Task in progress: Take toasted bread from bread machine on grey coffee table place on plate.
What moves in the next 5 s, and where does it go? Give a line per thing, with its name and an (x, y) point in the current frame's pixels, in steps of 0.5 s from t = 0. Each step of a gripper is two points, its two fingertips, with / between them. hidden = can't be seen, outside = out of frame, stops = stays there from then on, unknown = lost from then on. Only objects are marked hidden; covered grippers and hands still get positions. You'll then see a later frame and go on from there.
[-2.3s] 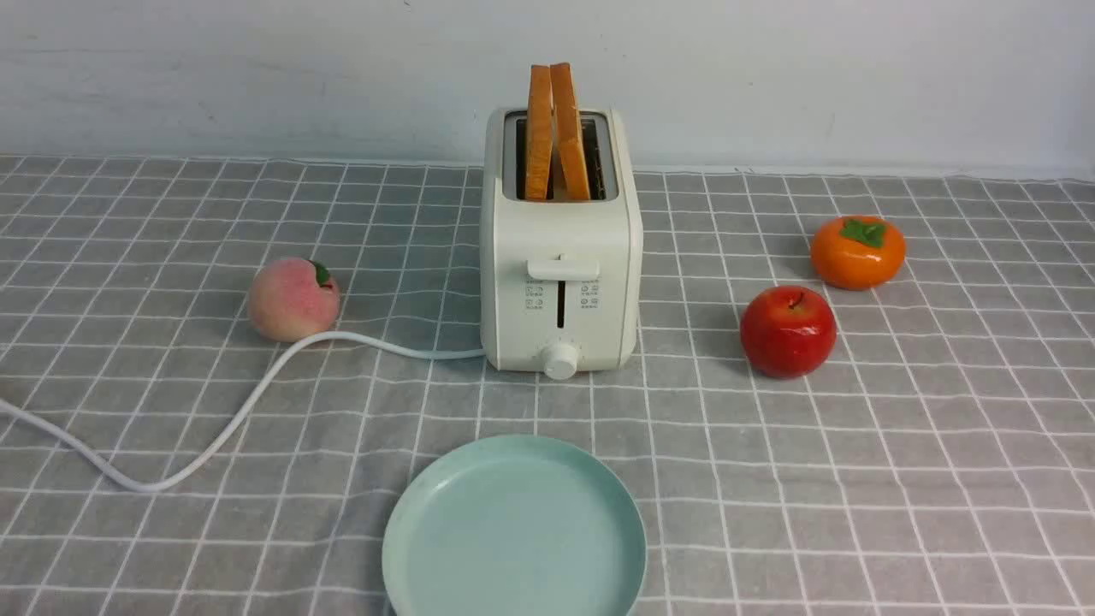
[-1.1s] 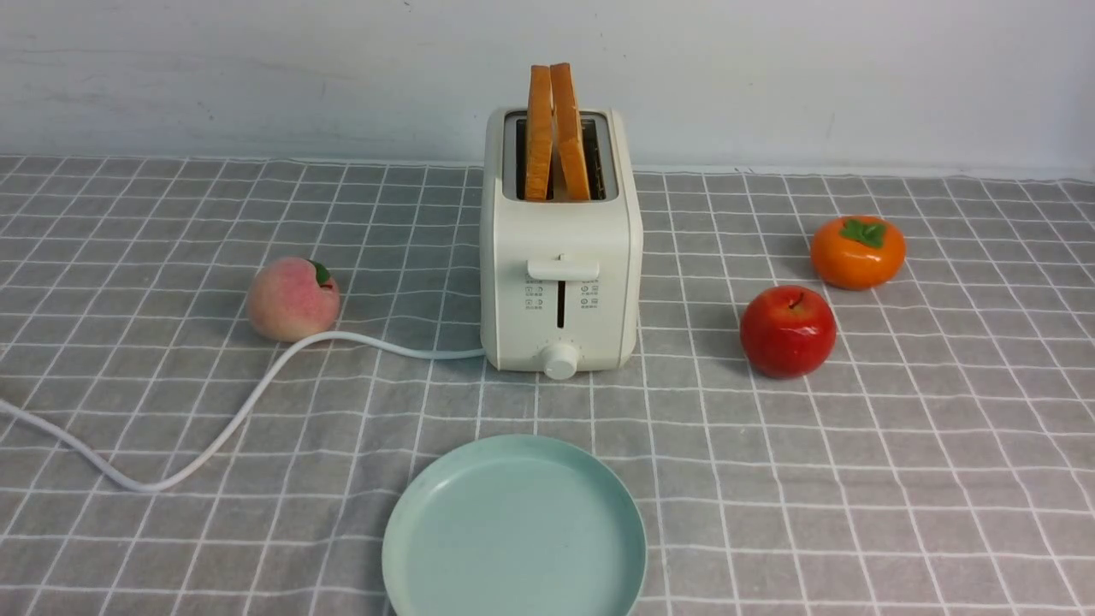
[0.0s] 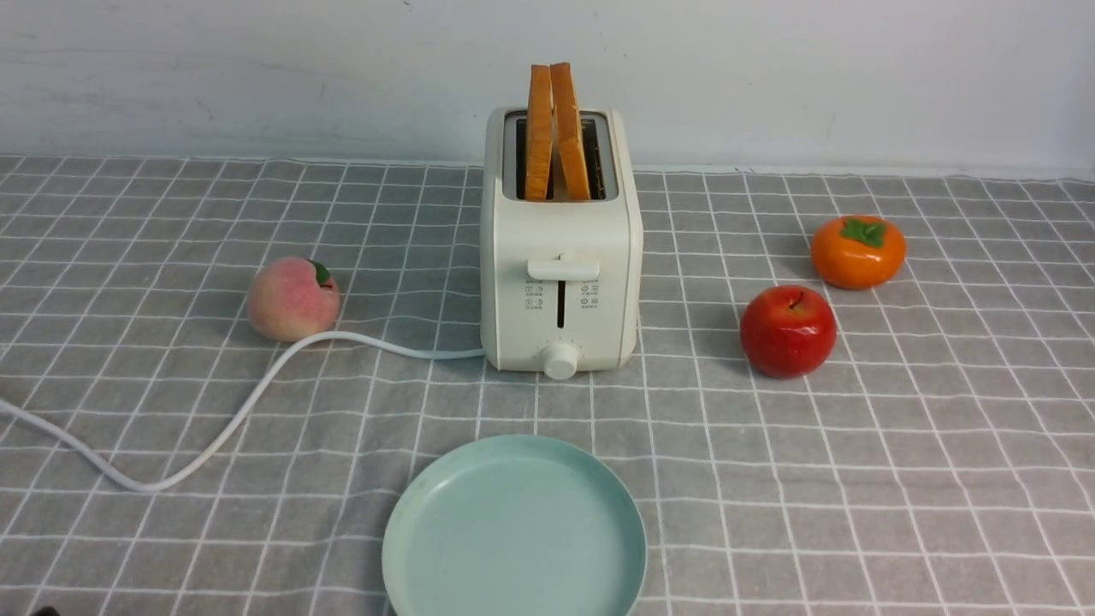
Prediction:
toast slice: (539, 137) (539, 137) (539, 137) (539, 137) (538, 137) (536, 138) (533, 138) (531, 112) (543, 52) (526, 394) (550, 507)
robot's left gripper: outside outside outside (404, 222)/(404, 222) (514, 144)/(543, 140) (509, 144)/(556, 136) (528, 149)/(548, 145) (532, 65)/(532, 65) outside (511, 311)/(512, 311) (541, 453)/(541, 453)
robot's right gripper: outside outside outside outside outside outside outside outside outside outside (1047, 393)/(1075, 406)

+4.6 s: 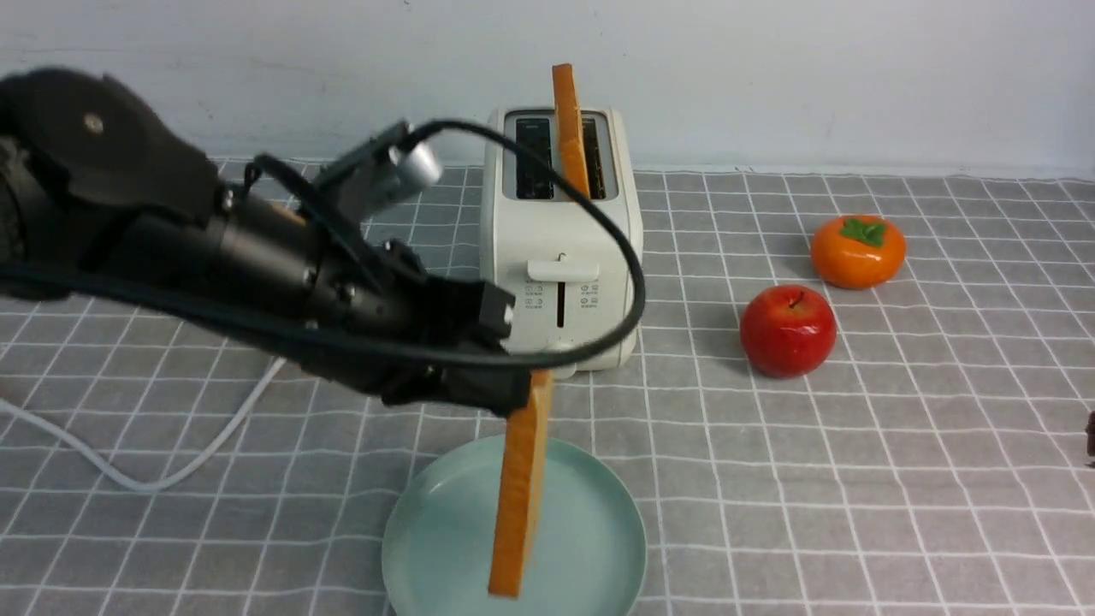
toast slice: (520, 483) (558, 513) (573, 510) (549, 523) (539, 529) stops
toast slice: (570, 135) (570, 135) (570, 135) (570, 135) (570, 135) (570, 135) (577, 120) (629, 101) (637, 205) (578, 374) (518, 544)
pale green plate: (513, 536) (513, 536) (542, 530) stops
robot's left gripper: (518, 377)/(518, 377) (533, 454)/(533, 454) (491, 503)/(495, 503) (429, 499)/(474, 496) (187, 408)/(187, 408) outside outside outside outside outside outside
robot's right gripper: outside (1047, 393)/(1075, 405) (1043, 396)/(1073, 410) (1034, 357)/(1064, 373) (839, 216)/(859, 217) (597, 87)/(647, 79) (535, 139)/(590, 124) outside (596, 225)/(609, 224) (496, 457)/(505, 456) (523, 462)/(544, 457)

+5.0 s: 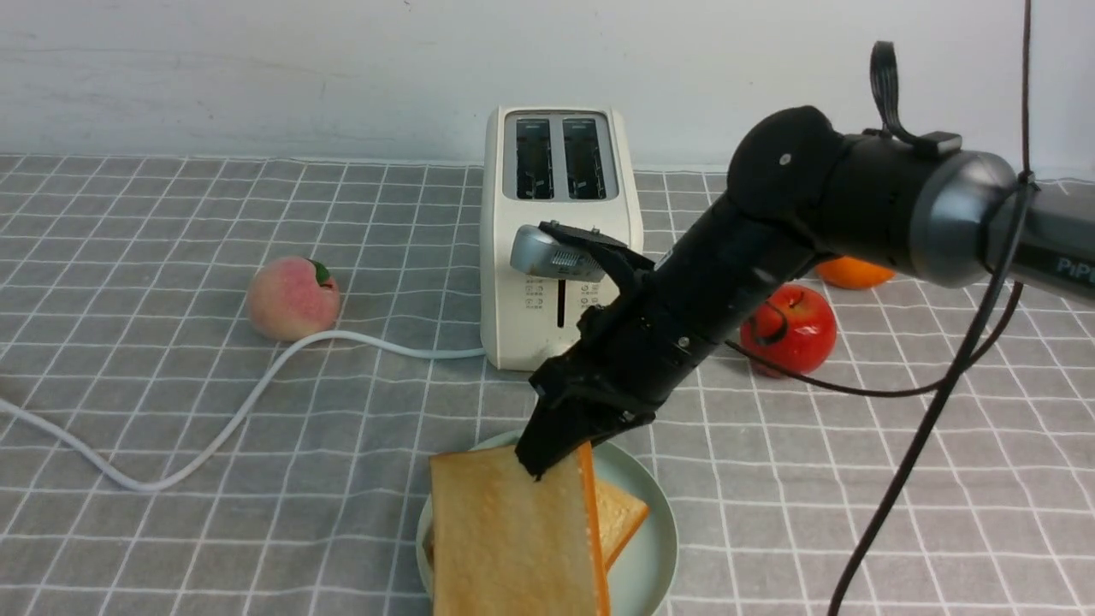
robot's right gripper: (523, 462)/(544, 457) (617, 325)/(654, 312) outside outside outside outside outside outside outside outside outside

